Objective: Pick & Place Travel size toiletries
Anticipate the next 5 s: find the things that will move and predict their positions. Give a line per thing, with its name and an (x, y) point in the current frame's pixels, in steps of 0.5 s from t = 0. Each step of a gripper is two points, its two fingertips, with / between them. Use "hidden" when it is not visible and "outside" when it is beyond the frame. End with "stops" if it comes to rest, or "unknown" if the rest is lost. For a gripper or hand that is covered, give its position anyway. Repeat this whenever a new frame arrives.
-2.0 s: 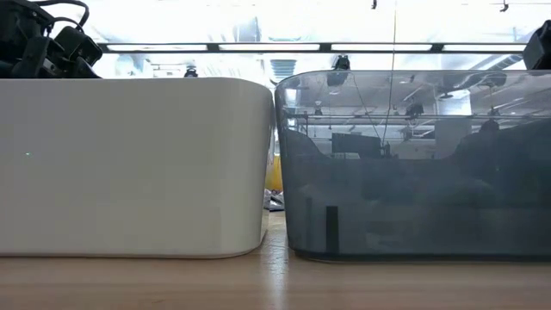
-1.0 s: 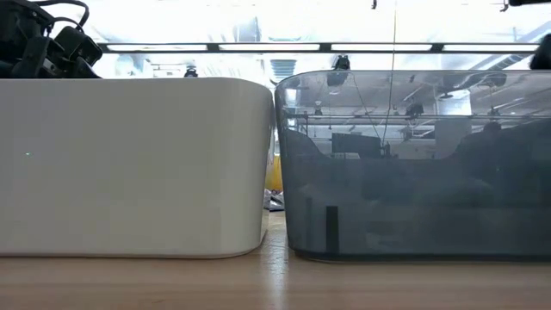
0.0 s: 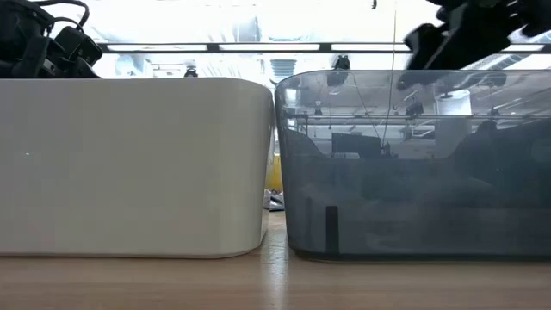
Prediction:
clear toiletry bag with handwriting: hidden hidden hidden hidden hidden hidden hidden hidden (407, 96) (400, 86) (391, 69)
robot's right gripper: (419, 83)/(400, 88) (383, 81)/(371, 91) (413, 109)/(400, 125) (418, 131)/(421, 149) (427, 158)/(434, 173) (436, 181)/(447, 194) (443, 190)/(445, 195) (421, 152)/(421, 152) (403, 94)/(403, 94) (401, 82)/(401, 82) (386, 72)/(386, 72)

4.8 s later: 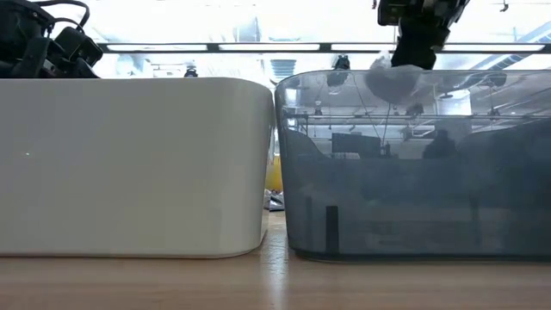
clear toiletry bag with handwriting: (393, 78) (388, 56) (390, 41) (392, 26) (389, 34) (381, 76) (375, 114) (375, 147) (375, 179) (375, 198) (375, 198)
robot's right gripper: (390, 74)/(390, 74) (384, 54)/(384, 54) (363, 27)/(363, 27) outside (383, 16)/(383, 16) (361, 62)/(361, 62) (358, 112)/(358, 112) (350, 108)/(350, 108) (344, 101)/(339, 109) (355, 72)/(342, 98) (352, 46)/(337, 81)

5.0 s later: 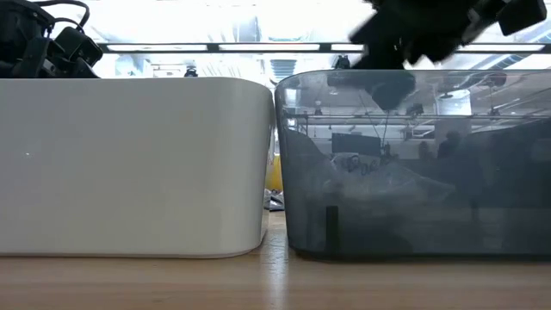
robot's right gripper: (352, 46)/(337, 81) (347, 21)/(328, 64) outside/(313, 43) outside/(280, 39) (268, 34)/(278, 65) (277, 51)/(285, 80) (270, 38)/(279, 69) (274, 67)/(282, 89) (298, 123)/(305, 135) (326, 180)/(323, 184) (333, 191)/(323, 196)

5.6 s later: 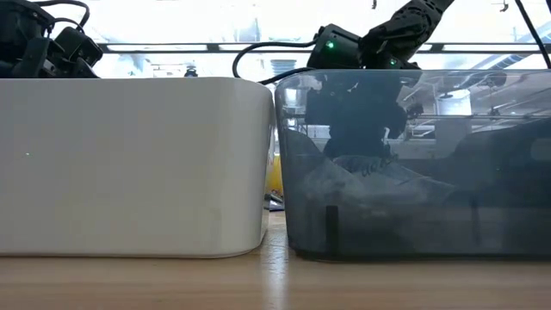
clear toiletry bag: hidden (334, 171) (330, 138) (335, 108) (358, 88) (392, 93) (420, 129) (433, 142) (432, 144) (445, 176) (448, 184)
robot's right gripper: (328, 192)/(327, 193) (324, 188)/(324, 188) (316, 129)/(316, 129) (328, 105)/(328, 105) (347, 77)/(347, 77) (378, 88)/(378, 88) (393, 121)/(393, 121) (403, 131)/(403, 131) (403, 128)/(400, 130) (420, 120)/(394, 135) (394, 96)/(364, 118)

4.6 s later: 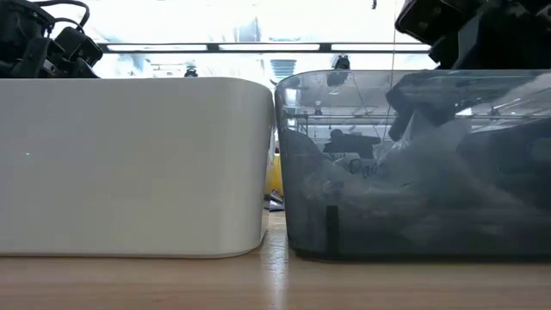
clear bag of white toiletries: hidden hidden hidden hidden hidden hidden (257, 191) (257, 171) (254, 132) (253, 116) (292, 89)
robot's right gripper: (424, 116)/(393, 134) (381, 94)/(354, 116) (313, 103)/(309, 114) (262, 137)/(264, 138) (245, 168)/(250, 168) (248, 178)/(251, 177) (253, 190)/(254, 190) (251, 168)/(251, 168) (247, 109)/(247, 109) (250, 99)/(250, 99) (270, 64)/(270, 64)

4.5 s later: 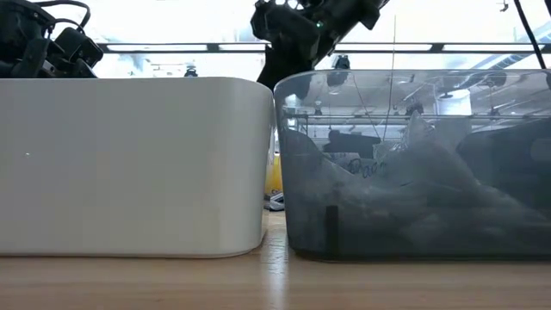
clear bag of white toiletries: (253, 116) (292, 89) (330, 63) (394, 64) (465, 109) (478, 142) (478, 158) (478, 162) stops
robot's right gripper: (250, 99)/(250, 99) (270, 64)/(270, 64) (327, 33)/(327, 33) (412, 30)/(412, 30) (482, 88)/(482, 88) (521, 113)/(521, 113) (547, 107)/(517, 124) (499, 80)/(458, 109) (390, 34)/(358, 63) (401, 75)/(378, 89) (431, 84)/(413, 95)

